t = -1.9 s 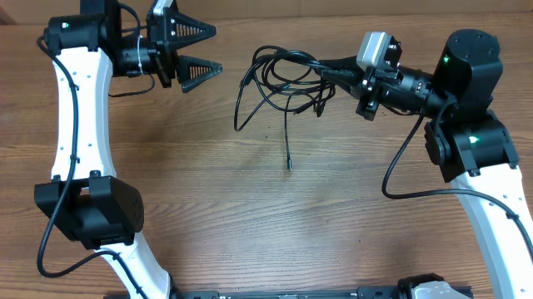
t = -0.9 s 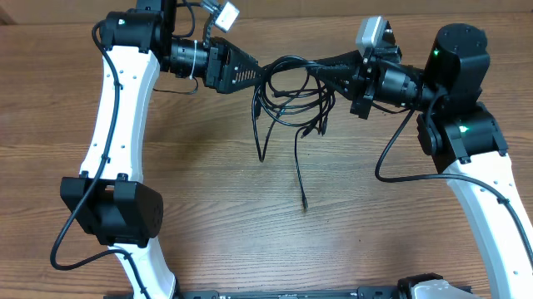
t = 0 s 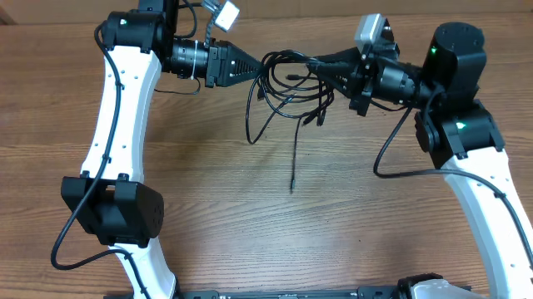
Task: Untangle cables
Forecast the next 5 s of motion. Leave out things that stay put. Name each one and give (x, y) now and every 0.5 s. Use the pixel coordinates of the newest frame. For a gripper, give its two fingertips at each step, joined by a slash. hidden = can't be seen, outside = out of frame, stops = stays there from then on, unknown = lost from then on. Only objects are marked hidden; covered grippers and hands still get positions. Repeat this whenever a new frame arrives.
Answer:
tangled black cables: (289, 93) (256, 101) (243, 105) (250, 108) (259, 113) (264, 115) (269, 119) (272, 130) (268, 136) (263, 138) (262, 137)
robot's left gripper: (266, 69)/(266, 69) (249, 63)/(249, 63) (250, 65)/(250, 65) (252, 66)/(252, 66) (265, 69)/(265, 69) (246, 69)/(253, 73) (223, 84)/(249, 92) (256, 93)/(267, 119) (263, 75)/(273, 111) (269, 84)/(277, 119) (272, 100)/(273, 107)
robot's right gripper: (311, 67)/(312, 64) (307, 81)/(320, 59) (309, 86)/(325, 60) (305, 92)/(323, 54) (292, 84)/(297, 70) (295, 89)/(295, 89) (303, 109)/(303, 109) (304, 119)/(304, 119) (300, 131)/(300, 131) (291, 130)/(292, 130) (289, 129)/(289, 129)

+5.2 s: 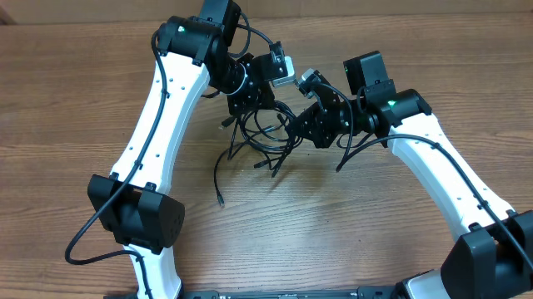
tangled black cables: (262, 137) (263, 136) (263, 128) (263, 120) (261, 116) (265, 125) (268, 134) (267, 136) (261, 137) (262, 140) (263, 142)
robot's left gripper: (273, 102)/(274, 106) (274, 102)/(274, 102) (270, 84)/(270, 84) (262, 73)/(262, 74) (234, 65)/(235, 65) (204, 102)/(208, 96) (193, 97)/(225, 69) (224, 77)/(257, 97) (254, 70)/(271, 106) (255, 96)/(263, 122) (251, 105)/(258, 134)

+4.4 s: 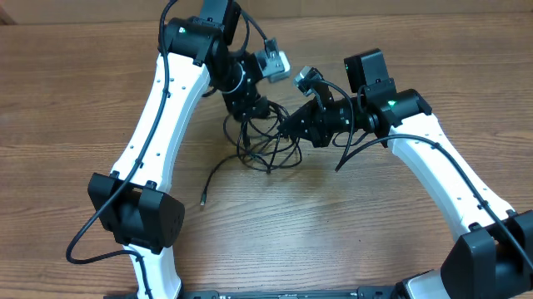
tangled black cables: (261, 140) (263, 141) (264, 143) (266, 143) (273, 137) (270, 136) (269, 132) (271, 133) (272, 131) (272, 121) (278, 137)
robot's left gripper: (256, 88)/(266, 116) (251, 102)/(259, 132) (255, 114)/(259, 129) (257, 108)/(262, 130) (247, 90)/(260, 126) (260, 87)/(266, 123) (244, 77)/(248, 113) (261, 90)/(261, 113) (262, 101)/(262, 101) (257, 74)/(257, 74) (243, 46)/(243, 46)
robot's right gripper: (281, 128)/(281, 128) (281, 126)/(281, 126) (276, 118)/(276, 118) (276, 118)/(276, 118) (285, 112)/(285, 112) (284, 116)/(284, 116) (289, 114)/(289, 114) (289, 115)/(289, 115) (289, 115)/(289, 115) (290, 117)/(290, 117) (290, 119)/(290, 119)

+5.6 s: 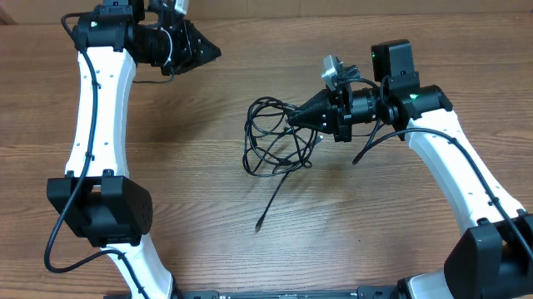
robot's left gripper: (216, 55)/(219, 54) (249, 79)/(259, 87) (260, 78)/(271, 107) (263, 80)/(271, 114) (247, 70)/(256, 100) (267, 83)/(274, 117) (266, 87)/(273, 120) (251, 95)/(261, 128) (245, 91)/(261, 121) (267, 97)/(281, 118) (251, 96)/(270, 114)

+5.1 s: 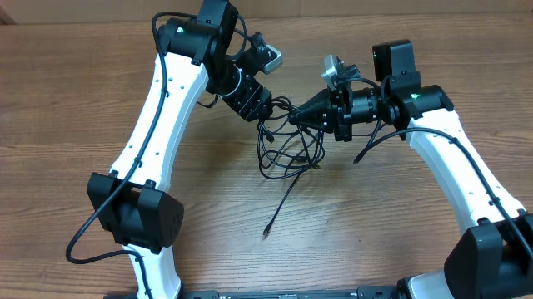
tangled black cables: (289, 143) (286, 140) (284, 137) (277, 136) (278, 140) (282, 145) (282, 145) (282, 145) (282, 136) (282, 127) (280, 123)
robot's left gripper: (251, 97)/(269, 113) (252, 96)/(271, 115) (244, 88)/(255, 94) (226, 86)/(226, 86) (186, 117)/(188, 110) (172, 104)/(204, 74) (209, 85)/(243, 101) (228, 76)/(248, 108) (244, 72)/(260, 105) (253, 68)/(266, 88) (205, 67)/(214, 64)

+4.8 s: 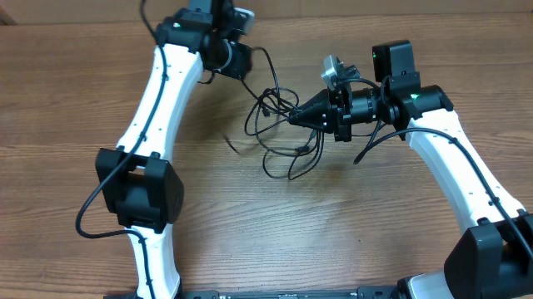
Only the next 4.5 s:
tangled black cables: (282, 121) (276, 125) (270, 130) (278, 140) (281, 144) (281, 144) (285, 145) (298, 149) stops
robot's left gripper: (231, 62)/(246, 65) (182, 92)/(191, 81) (185, 117)/(185, 101) (200, 133)/(193, 104) (178, 126)/(196, 90) (181, 122)/(221, 111) (190, 126)/(224, 132) (233, 125)/(265, 134) (255, 120)/(286, 129) (265, 108)/(292, 109)

